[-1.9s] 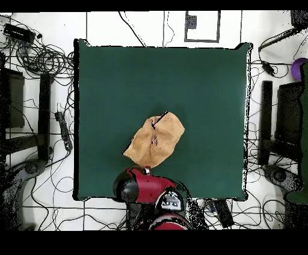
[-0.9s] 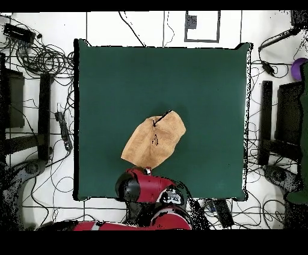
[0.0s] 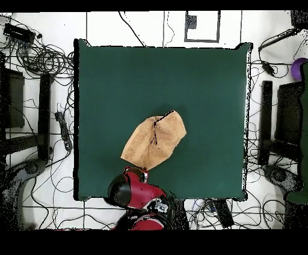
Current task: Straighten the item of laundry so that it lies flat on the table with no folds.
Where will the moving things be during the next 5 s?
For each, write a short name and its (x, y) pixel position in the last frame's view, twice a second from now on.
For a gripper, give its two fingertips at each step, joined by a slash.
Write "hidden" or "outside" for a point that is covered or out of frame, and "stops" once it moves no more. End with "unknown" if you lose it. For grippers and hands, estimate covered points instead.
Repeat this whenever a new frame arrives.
gripper: (142, 169)/(142, 169) (138, 171)/(138, 171) (134, 172)/(134, 172) (121, 176)/(121, 176) (118, 185)/(118, 185) (121, 193)/(121, 193) (129, 174)/(137, 179) (142, 160)/(150, 165) (146, 151)/(154, 155) (143, 150)/(150, 153) (132, 152)/(139, 157)

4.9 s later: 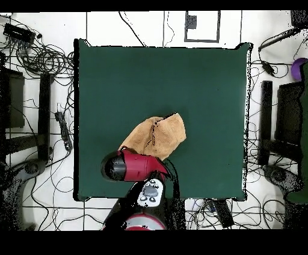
orange towel: (153, 143) (153, 143) (153, 142) (153, 141) (153, 141) (152, 142) (146, 144) (135, 146) (131, 146) stops
gripper: (133, 152)/(141, 156) (131, 150)/(138, 155) (133, 148)/(140, 153) (133, 149)/(133, 149) (134, 149)/(134, 149) (133, 149)/(133, 149) (125, 149)/(125, 149) (109, 156)/(109, 156) (108, 153)/(108, 153) stops

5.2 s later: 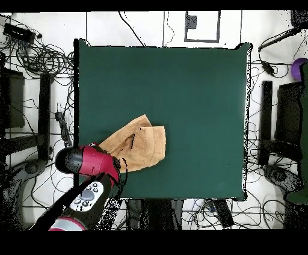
orange towel: (131, 146) (131, 145) (129, 145) (125, 142) (122, 140) (122, 140) (122, 140) (124, 141) stops
gripper: (108, 153)/(108, 153) (107, 152)/(107, 152) (105, 148)/(105, 148) (99, 139)/(99, 139) (94, 133)/(95, 134) (94, 126)/(99, 133) (130, 132)/(136, 140) (149, 144)/(154, 153) (142, 148)/(147, 156) (133, 153)/(139, 160) (135, 165)/(141, 173)

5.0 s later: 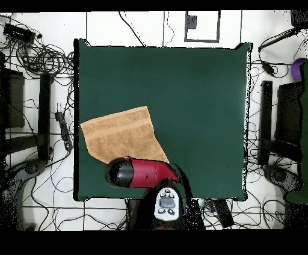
orange towel: (125, 142) (125, 142) (125, 142) (125, 142) (125, 141) (127, 139) (151, 142) (173, 142) (179, 134) (180, 130) (180, 129)
gripper: (135, 165)/(141, 173) (141, 160)/(148, 168) (151, 145)/(157, 152) (152, 145)/(158, 151) (152, 145)/(153, 146) (157, 145)/(157, 145) (182, 148)/(182, 148) (205, 146)/(205, 146) (210, 128)/(210, 128) (205, 117)/(212, 122) (200, 115)/(208, 121)

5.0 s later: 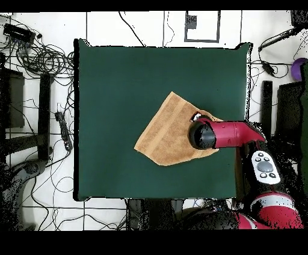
orange towel: (180, 129) (180, 128) (180, 128) (180, 128) (180, 127) (180, 127) (180, 127) (177, 127) (170, 125) (167, 122) (162, 119)
gripper: (200, 115)/(208, 121) (187, 108)/(194, 114) (172, 103)/(180, 108) (172, 109)/(180, 114) (173, 110)/(180, 116) (174, 110)/(174, 110) (174, 110)/(174, 110) (170, 110)/(170, 110) (156, 108)/(156, 108) (154, 106)/(154, 106) (147, 101)/(147, 101)

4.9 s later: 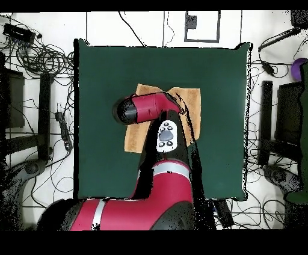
orange towel: (163, 119) (160, 116) (158, 114) (158, 112) (157, 109) stops
gripper: (148, 102)/(148, 102) (146, 98)/(146, 98) (145, 96)/(145, 96) (146, 94)/(146, 94) (149, 90)/(149, 90) (145, 82)/(153, 88) (144, 74)/(152, 80) (121, 85)/(127, 94) (127, 112)/(132, 120) (168, 116)/(174, 124) (173, 118)/(178, 126)

